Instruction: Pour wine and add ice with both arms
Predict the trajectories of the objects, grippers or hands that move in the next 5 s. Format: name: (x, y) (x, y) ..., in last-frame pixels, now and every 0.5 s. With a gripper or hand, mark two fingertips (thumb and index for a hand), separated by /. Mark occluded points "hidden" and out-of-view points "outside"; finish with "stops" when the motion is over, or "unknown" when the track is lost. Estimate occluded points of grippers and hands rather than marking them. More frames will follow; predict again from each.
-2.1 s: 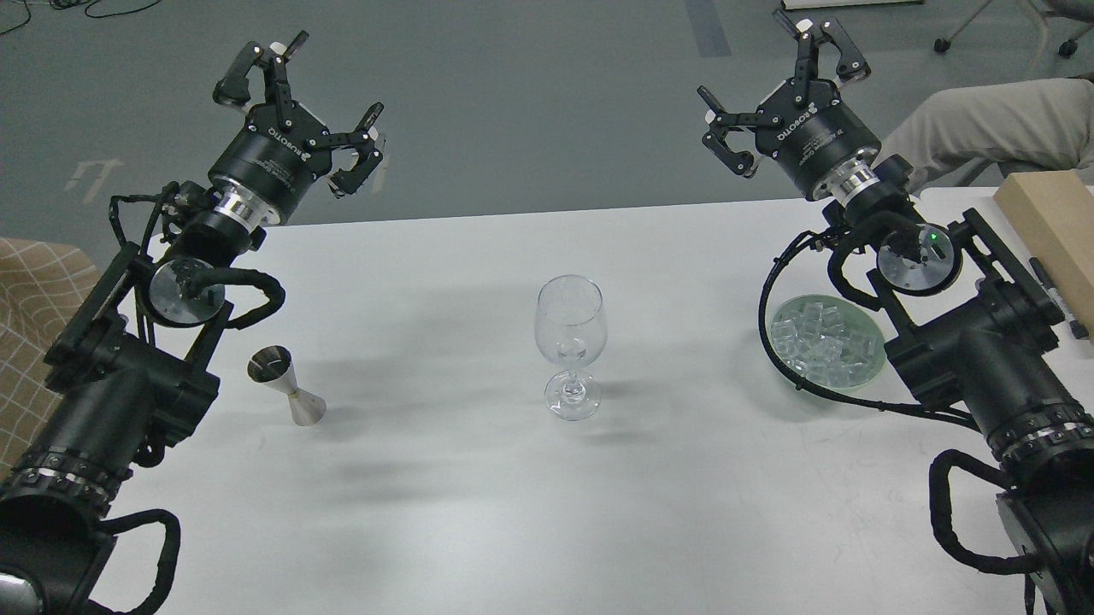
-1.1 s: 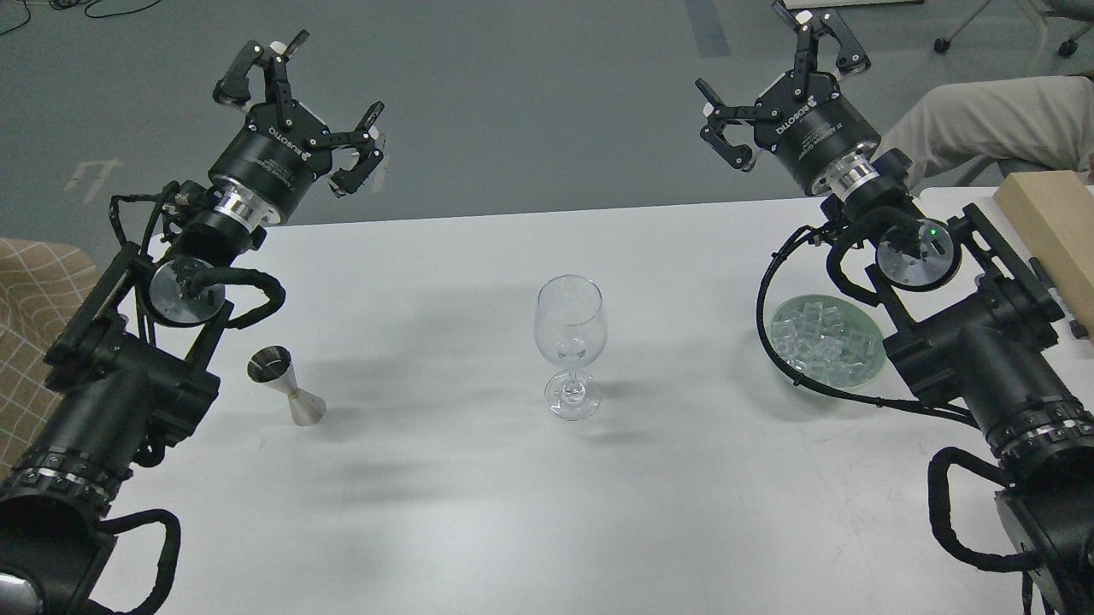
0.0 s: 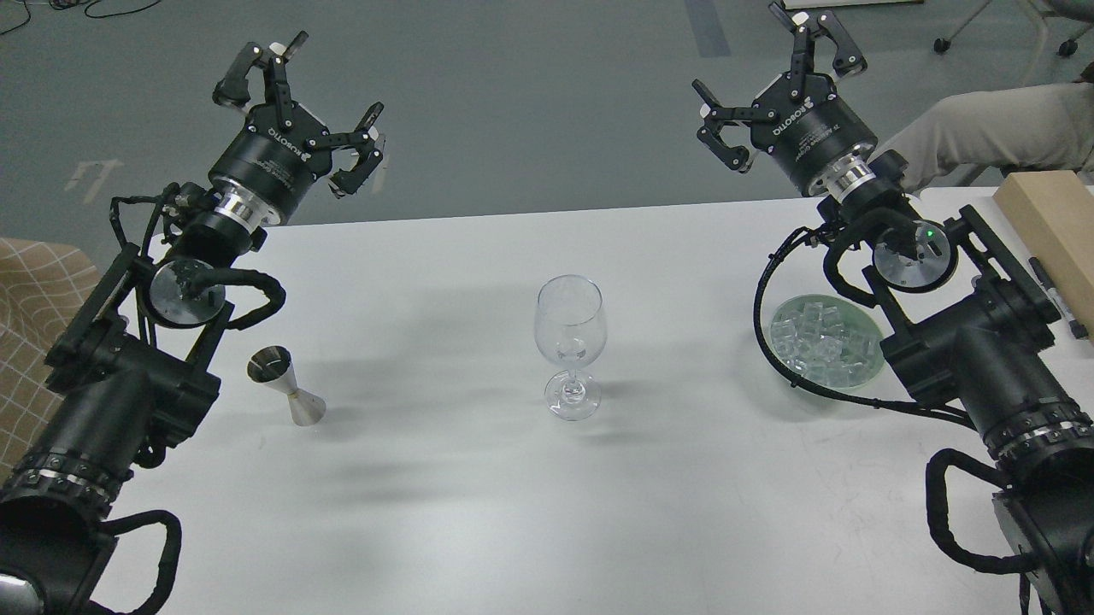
robot's left gripper: (300, 36)/(373, 100) (292, 38)/(364, 101) (294, 36)/(367, 100) (290, 45)/(364, 108) (295, 65)/(369, 126) (244, 91)/(326, 149) (189, 133)/(282, 183) (184, 240)/(278, 278) (203, 288)/(296, 318) (231, 336)/(319, 359) (240, 361)/(326, 376)

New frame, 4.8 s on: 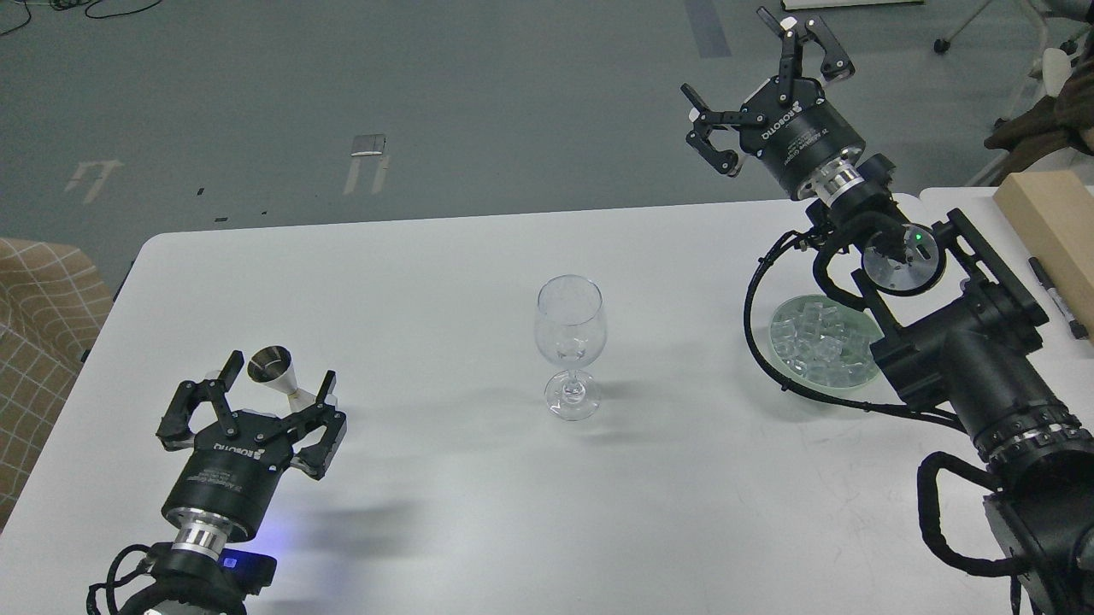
robot's left gripper: (238, 358)/(325, 374) (243, 366)/(329, 379) (237, 379)/(321, 388) (225, 390)/(309, 396) (218, 392)/(301, 394) (227, 393)/(307, 394) (234, 393)/(312, 394) (239, 386)/(314, 387) (248, 372)/(309, 373) (258, 371)/(300, 372) (267, 368)/(295, 369)

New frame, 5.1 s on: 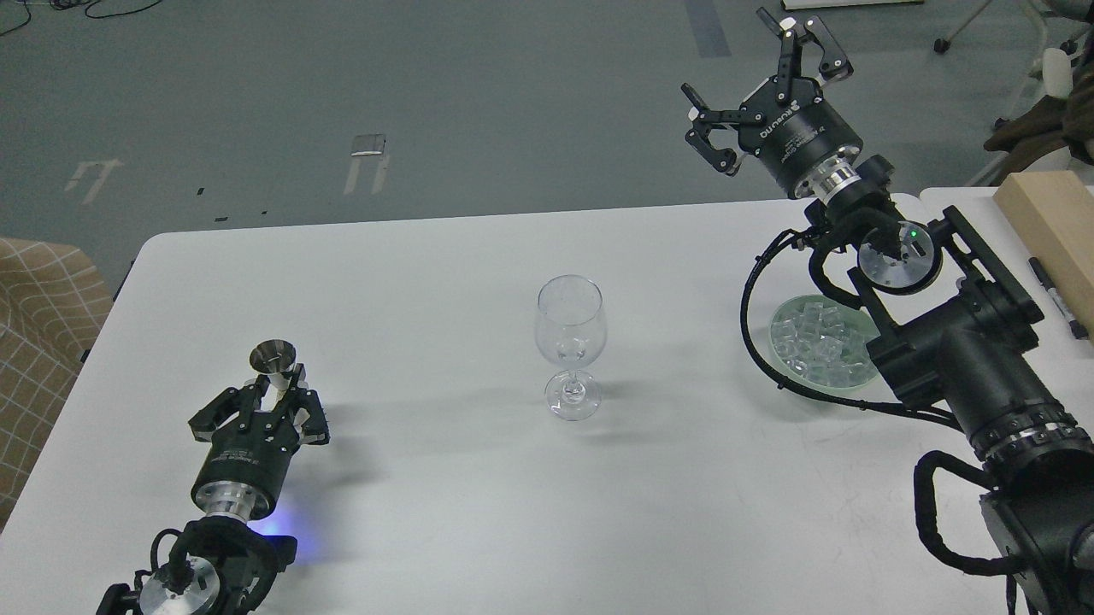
steel jigger: (284, 379) (280, 358) (290, 343) (315, 331) (341, 328) (376, 327) (402, 302) (421, 279) (425, 256) (461, 245) (473, 241)
robot's left gripper: (268, 367)/(294, 367) (272, 359)/(288, 359) (274, 338)/(280, 339) (298, 326)/(298, 326) (346, 325)/(346, 325) (380, 323)/(381, 323) (402, 301)/(403, 301) (427, 273)/(427, 274) (430, 251)/(431, 251) (466, 243)/(467, 243) (487, 241)/(488, 241)

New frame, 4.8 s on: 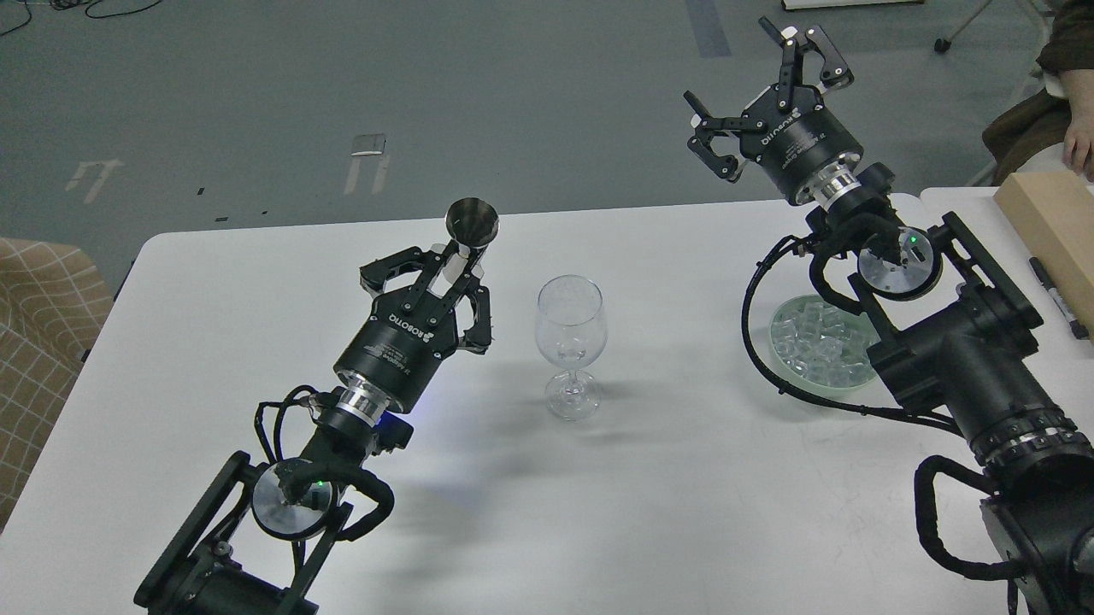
steel jigger: (465, 241) (490, 241) (501, 242) (498, 238) (497, 228) (508, 222) (520, 215) (523, 212) (530, 211) (540, 211) (545, 210)
robot's left gripper: (471, 237)/(472, 238) (499, 241)/(499, 241) (509, 235)/(509, 235) (502, 236)/(502, 236) (504, 223)/(505, 223) (516, 223)/(516, 223) (522, 208)/(522, 209) (523, 203)/(523, 204) (526, 205)/(527, 206) (529, 193)/(530, 194) (542, 199)/(542, 199)

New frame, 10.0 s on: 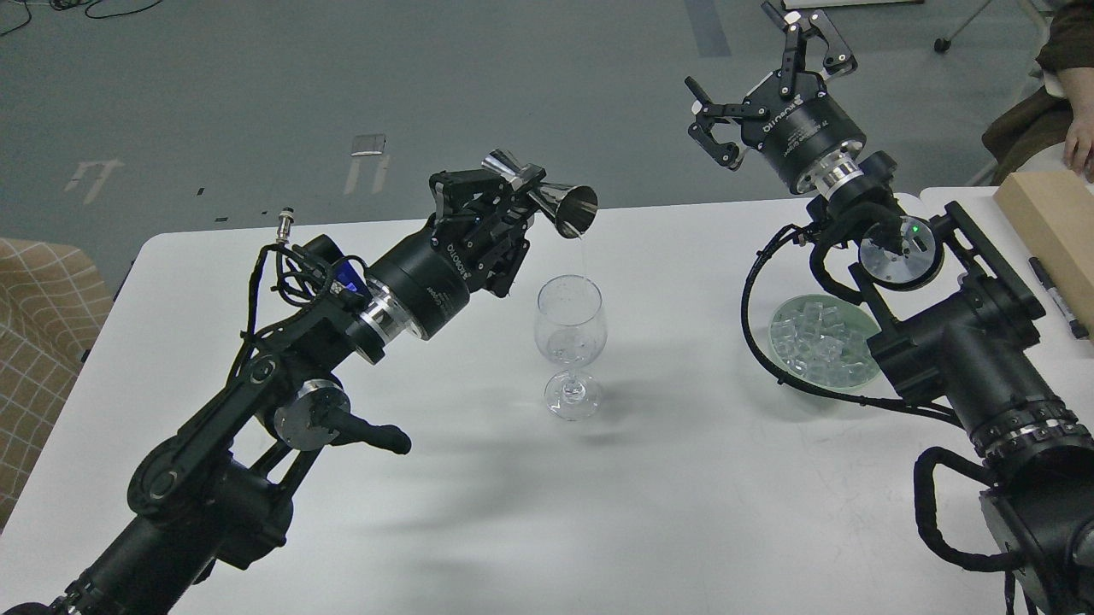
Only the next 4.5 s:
steel jigger: (544, 195) (540, 193) (537, 191) (536, 191) (536, 191) (533, 188) (511, 194) (406, 177) (322, 212) (298, 252)
human hand: (1065, 155)/(1072, 171) (1065, 155)/(1072, 171) (1065, 157)/(1072, 171) (1061, 157)/(1070, 171) (1050, 154)/(1064, 170) (1046, 149)/(1060, 164) (1031, 126)/(1045, 140) (1017, 101)/(1028, 115) (1008, 89)/(1017, 102) (1007, 87)/(1015, 101)
robot's left gripper: (541, 179)/(541, 179) (538, 176)/(538, 176) (533, 170)/(533, 171) (535, 174)/(535, 174) (536, 174)/(536, 174) (532, 170)/(532, 170) (505, 184)/(506, 187) (417, 170)/(422, 173) (310, 216)/(319, 219) (296, 258)/(307, 260)

